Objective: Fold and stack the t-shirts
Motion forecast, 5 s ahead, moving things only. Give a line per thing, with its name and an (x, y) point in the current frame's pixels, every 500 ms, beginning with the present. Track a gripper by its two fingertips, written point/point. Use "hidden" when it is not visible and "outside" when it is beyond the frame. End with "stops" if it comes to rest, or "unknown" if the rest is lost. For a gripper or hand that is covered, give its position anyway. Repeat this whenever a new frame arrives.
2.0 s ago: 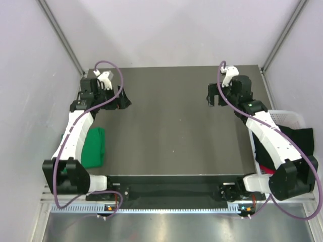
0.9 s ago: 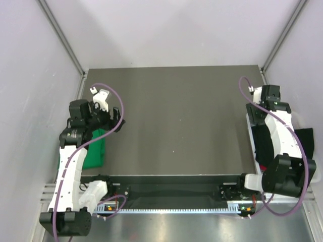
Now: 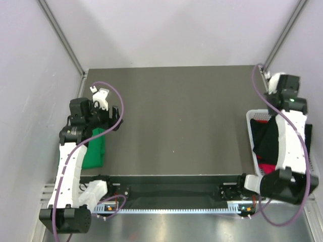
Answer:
black t-shirt with blue star: (280, 140) (280, 77) (230, 100) (204, 135) (204, 135) (204, 135) (204, 135) (204, 135) (204, 135) (203, 132) (205, 130)
robot's left gripper: (109, 116)/(123, 120) (112, 108)/(125, 112) (113, 108)/(124, 112) (117, 112)/(127, 116) (118, 116)/(127, 120) (116, 116)/(126, 119) (116, 116)/(126, 119) (116, 116)/(125, 119) (116, 116)/(126, 119) (145, 115)/(152, 120) (166, 122)/(171, 127)
robot's right gripper: (277, 111)/(277, 111) (321, 46)/(321, 46) (275, 31)/(275, 31) (209, 98)/(216, 94) (209, 152)/(211, 144) (198, 170)/(196, 158) (198, 163)/(197, 153) (200, 166)/(198, 157) (199, 162)/(199, 162) (211, 117)/(211, 117) (234, 102)/(234, 102)

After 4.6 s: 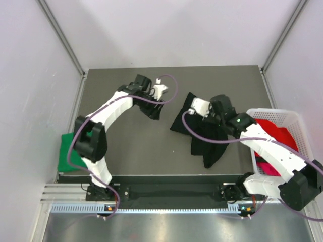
black t-shirt with blue star: (203, 131) (205, 129) (207, 128) (198, 120) (186, 113) (184, 131) (182, 126) stops
robot's left gripper: (152, 114)/(159, 119) (169, 126)/(174, 131) (175, 128)/(175, 128) (149, 96)/(149, 96) (126, 105)/(126, 105) (135, 106)/(135, 106) (119, 98)/(130, 104) (121, 106)/(128, 110) (121, 109)/(128, 113) (121, 110)/(129, 113) (153, 111)/(160, 116)
robot's right gripper: (219, 112)/(219, 111) (233, 102)/(233, 102) (232, 103)/(232, 103) (237, 84)/(237, 84) (245, 87)/(245, 87) (220, 98)/(221, 97) (209, 130)/(212, 120) (196, 158)/(194, 150) (194, 158)/(192, 149) (192, 154)/(192, 154) (198, 129)/(198, 129)

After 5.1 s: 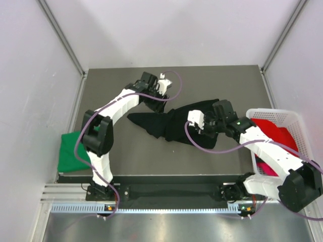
black t-shirt with blue star: (182, 124) (182, 124) (179, 121) (183, 112) (185, 114) (178, 120) (172, 126) stops
robot's left gripper: (157, 107)/(164, 112) (172, 112)/(177, 118) (169, 111)/(169, 111) (143, 74)/(143, 74) (115, 107)/(115, 107) (132, 107)/(139, 114) (163, 130)/(166, 134) (171, 137)/(172, 142) (167, 136)/(169, 143) (167, 138)/(169, 146) (168, 140)/(168, 140)
robot's right gripper: (199, 130)/(199, 130) (200, 133)/(200, 133) (203, 132)/(203, 132) (227, 95)/(227, 95) (240, 90)/(240, 90) (230, 110)/(230, 109) (228, 119)/(228, 119) stops

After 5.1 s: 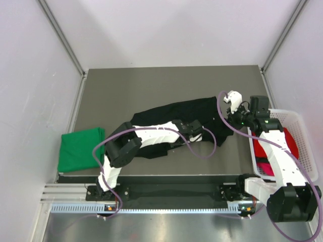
black t-shirt with blue star: (171, 128) (175, 119) (186, 86) (168, 112) (163, 130) (165, 131) (167, 132) (167, 132) (167, 132) (170, 129) (172, 127)
robot's left gripper: (168, 137)/(168, 137) (124, 81)/(124, 81) (100, 58)/(100, 58) (92, 56)/(92, 56) (109, 69)/(109, 69) (121, 87)/(121, 87) (124, 91)/(124, 91) (124, 91)/(124, 91) (124, 93)/(124, 93) (121, 85)/(121, 85) (121, 82)/(121, 82)
robot's right gripper: (228, 120)/(228, 120) (241, 85)/(241, 85) (266, 40)/(266, 40) (260, 64)/(260, 64) (220, 111)/(224, 105) (192, 93)/(195, 90) (190, 96)/(193, 94) (189, 102)/(191, 101) (189, 102)/(189, 102) (194, 86)/(195, 86) (211, 97)/(211, 97)

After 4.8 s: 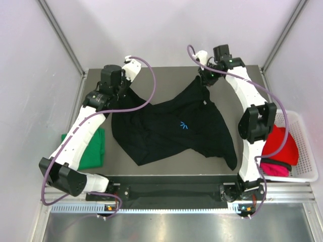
black t-shirt with blue star: (173, 127) (172, 127) (172, 128) (172, 128) (172, 128) (172, 128) (172, 127) (172, 126) (175, 100) (164, 109) (147, 134)
robot's left gripper: (121, 83)/(121, 83) (122, 86)/(122, 86) (123, 89)/(123, 89) (123, 89)/(123, 89) (123, 89)/(123, 89) (123, 90)/(123, 90) (123, 90)/(123, 90) (120, 83)/(120, 83) (103, 35)/(103, 35) (67, 26)/(67, 26) (126, 109)/(126, 109)
robot's right gripper: (203, 85)/(203, 85) (217, 109)/(219, 108) (213, 101)/(216, 100) (213, 103)/(216, 102) (214, 105)/(216, 104) (213, 108)/(215, 107) (214, 108)/(214, 108) (222, 85)/(222, 85) (244, 42)/(244, 42) (296, 12)/(296, 12) (218, 85)/(222, 82)

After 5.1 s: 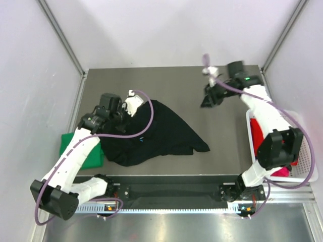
black t-shirt with blue star: (147, 135) (147, 135) (147, 135) (147, 135) (147, 135) (148, 133) (160, 109) (178, 93) (184, 94) (178, 107) (182, 87)
robot's left gripper: (129, 122)/(129, 122) (116, 107)/(116, 107) (112, 106)/(112, 106) (111, 106)/(111, 106) (111, 107)/(111, 107) (111, 107)/(111, 107) (109, 70)/(109, 70) (93, 42)/(93, 42) (50, 40)/(50, 40) (66, 35)/(66, 35) (78, 38)/(78, 38)
robot's right gripper: (201, 106)/(203, 103) (167, 120)/(168, 119) (160, 121)/(161, 121) (157, 123)/(158, 123) (155, 123)/(156, 123) (155, 124)/(155, 124) (217, 58)/(217, 58) (287, 29)/(287, 29) outside outside (297, 10)/(297, 10)

